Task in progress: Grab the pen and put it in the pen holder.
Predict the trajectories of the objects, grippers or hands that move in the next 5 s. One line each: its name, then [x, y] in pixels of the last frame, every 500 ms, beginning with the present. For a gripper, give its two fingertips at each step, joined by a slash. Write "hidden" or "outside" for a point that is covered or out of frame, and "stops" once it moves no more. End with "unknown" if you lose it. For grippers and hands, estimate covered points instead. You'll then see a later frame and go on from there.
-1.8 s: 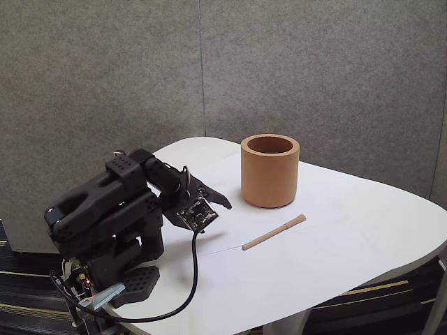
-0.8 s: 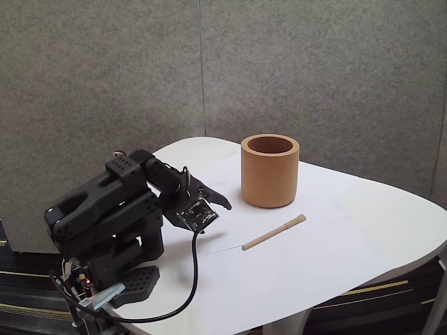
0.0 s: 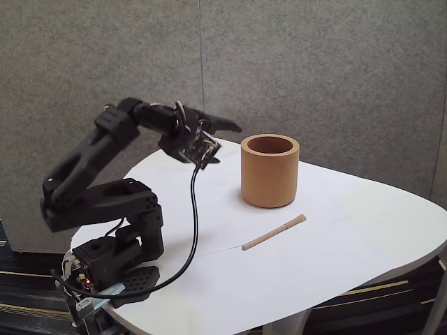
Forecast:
tan pen: [275, 232] [275, 232] [275, 232] [275, 232] [275, 232] [275, 232] [275, 232] [275, 232] [273, 232] [283, 221] [296, 170]
gripper: [224, 167]/[245, 168] [291, 120]/[311, 120] [268, 196]/[288, 203] [261, 211]/[274, 223] [246, 236]/[250, 250] [260, 235]/[263, 250] [269, 237]/[272, 252] [266, 241]/[270, 256] [267, 240]/[267, 240] [271, 240]/[271, 240] [299, 176]/[299, 176]

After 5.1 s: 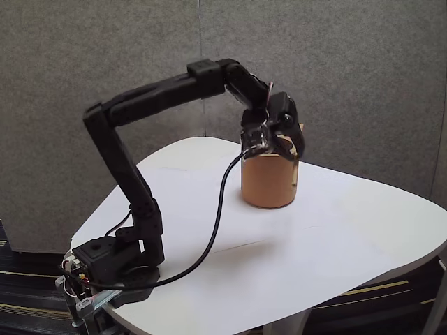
tan pen: [298, 155] [322, 75] [303, 94] [286, 114] [276, 133] [275, 142] [276, 147] [278, 152] stops
gripper: [300, 162]/[300, 162] [319, 74]/[319, 74] [287, 67]/[287, 67] [282, 114]/[282, 114] [276, 132]/[276, 132] [274, 144]/[274, 144] [274, 144]/[277, 137] [275, 143]/[280, 129] [284, 86]/[287, 72] [259, 63]/[266, 50] [227, 124]/[240, 117]

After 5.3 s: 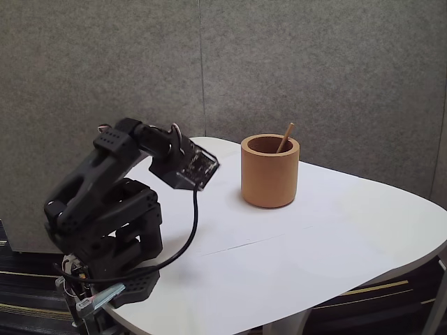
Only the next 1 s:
gripper: [204, 191]/[219, 190] [189, 239]/[203, 242] [188, 240]/[203, 242]

